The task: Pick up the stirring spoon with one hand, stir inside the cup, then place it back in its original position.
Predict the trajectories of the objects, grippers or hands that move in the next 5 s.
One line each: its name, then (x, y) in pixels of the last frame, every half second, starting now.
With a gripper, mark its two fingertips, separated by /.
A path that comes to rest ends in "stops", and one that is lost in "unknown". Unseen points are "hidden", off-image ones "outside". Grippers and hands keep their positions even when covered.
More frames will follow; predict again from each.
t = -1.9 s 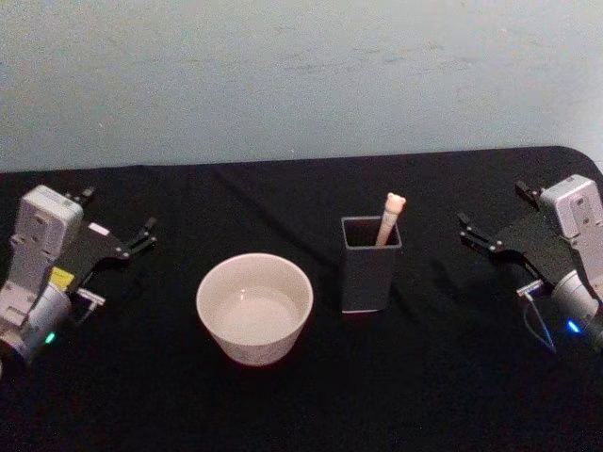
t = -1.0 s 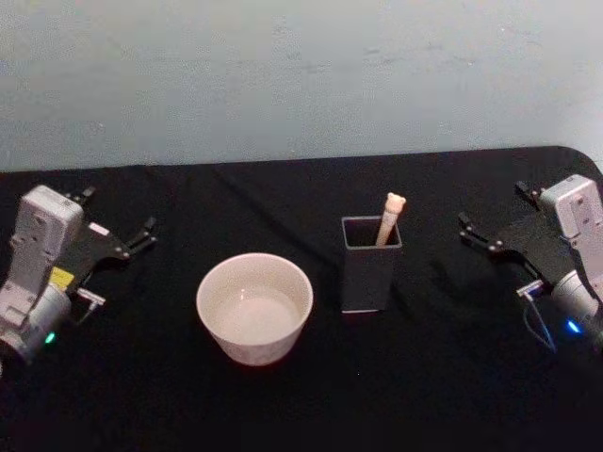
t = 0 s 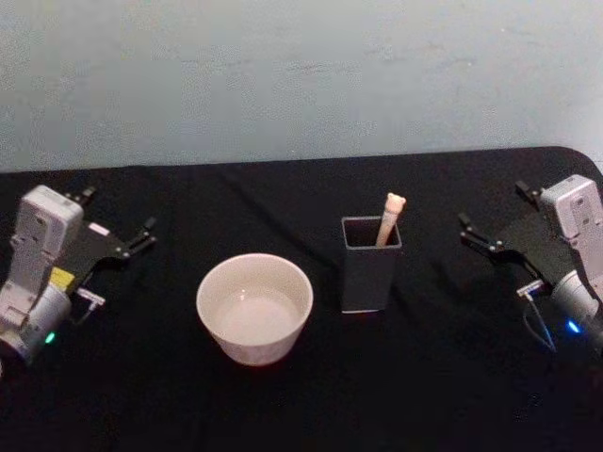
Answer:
robot's right gripper: (466, 219)/(520, 188) (467, 217)/(522, 187) (453, 230)/(504, 205) (419, 243)/(462, 220) (384, 221)/(426, 200) (365, 210)/(406, 189) (362, 212)/(403, 189) (361, 213)/(402, 190) (365, 210)/(397, 191) (376, 204)/(389, 197) (379, 204)/(387, 199)

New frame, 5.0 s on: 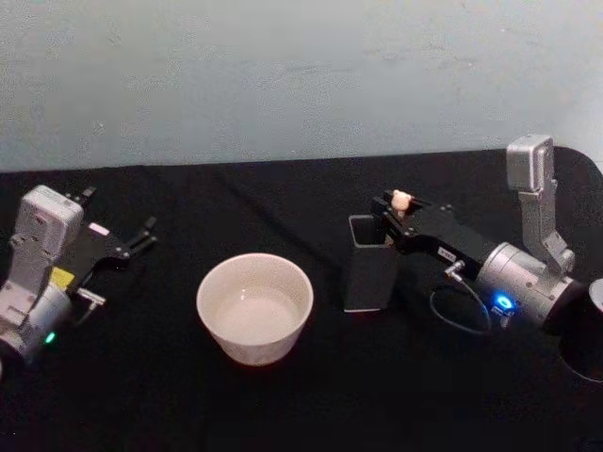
metal spoon with bear-topped handle: (384, 243) (383, 225) (378, 187) (348, 158) (285, 192) (262, 234) (261, 242) (260, 250) (259, 257) (271, 264) (261, 282)
robot's right gripper: (379, 204)/(387, 199) (376, 181)/(385, 176) (381, 137)/(390, 132) (344, 108)/(354, 101) (274, 144)/(283, 136) (246, 192)/(253, 184) (234, 209)/(241, 200) (233, 217)/(240, 208) (240, 220)/(247, 211) (253, 225)/(260, 216) (239, 244)/(246, 234)

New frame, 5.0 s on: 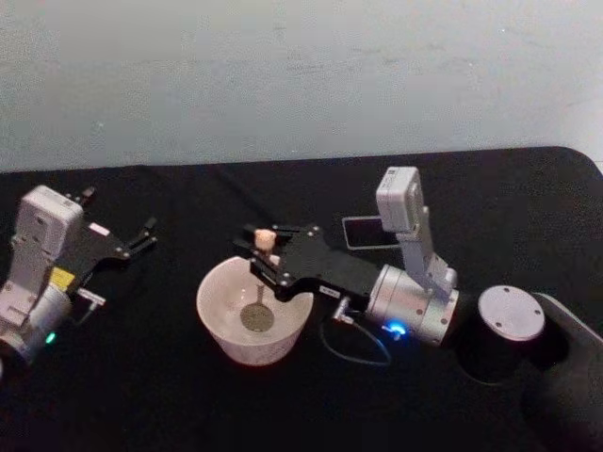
metal spoon with bear-topped handle: (261, 282) (238, 273) (247, 257) (259, 268) (256, 277) (237, 273) (242, 260) (260, 259) (267, 273) (256, 283) (255, 272)
robot's right gripper: (239, 244)/(246, 234) (217, 236)/(224, 226) (227, 219)/(235, 210) (249, 224)/(256, 215) (234, 245)/(241, 234) (211, 237)/(219, 227) (218, 220)/(226, 210) (244, 219)/(251, 209) (247, 238)/(254, 228) (224, 253)/(231, 242) (213, 238)/(221, 228)

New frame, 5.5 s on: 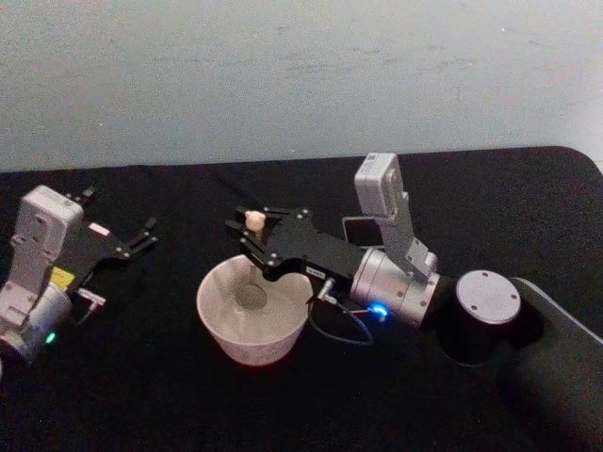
metal spoon with bear-topped handle: (253, 261) (258, 256) (262, 249) (264, 233) (279, 204) (317, 192) (355, 180) (384, 175) (377, 198) (369, 221) (366, 234)
robot's right gripper: (231, 224)/(239, 215) (237, 224)/(244, 215) (243, 212)/(251, 202) (246, 192)/(254, 182) (261, 161)/(270, 152) (299, 136)/(308, 127) (354, 121)/(363, 112) (376, 129)/(385, 120) (365, 153)/(373, 145) (356, 181)/(364, 173) (352, 194)/(359, 187)

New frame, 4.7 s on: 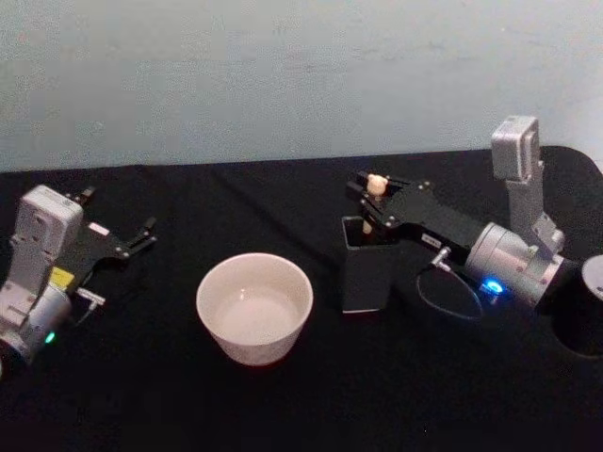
metal spoon with bear-topped handle: (367, 230) (366, 237) (365, 245) (365, 245) (364, 245) (372, 245) (379, 245) stops
robot's right gripper: (354, 188)/(361, 180) (350, 198)/(358, 192) (350, 206)/(358, 199) (350, 205)/(358, 198) (348, 206)/(359, 196) (338, 212)/(366, 188) (334, 218)/(372, 185) (341, 198)/(380, 166) (397, 138)/(445, 112) (416, 167)/(465, 150) (404, 200)/(451, 184)

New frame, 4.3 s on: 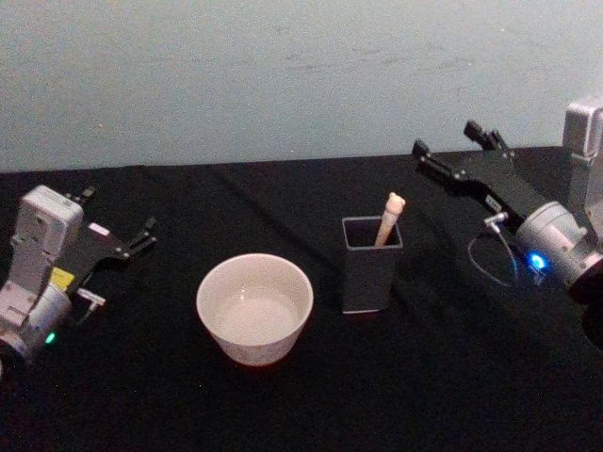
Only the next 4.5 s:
robot's right gripper: (420, 146)/(470, 128) (407, 193)/(454, 176) (405, 200)/(451, 183) stops

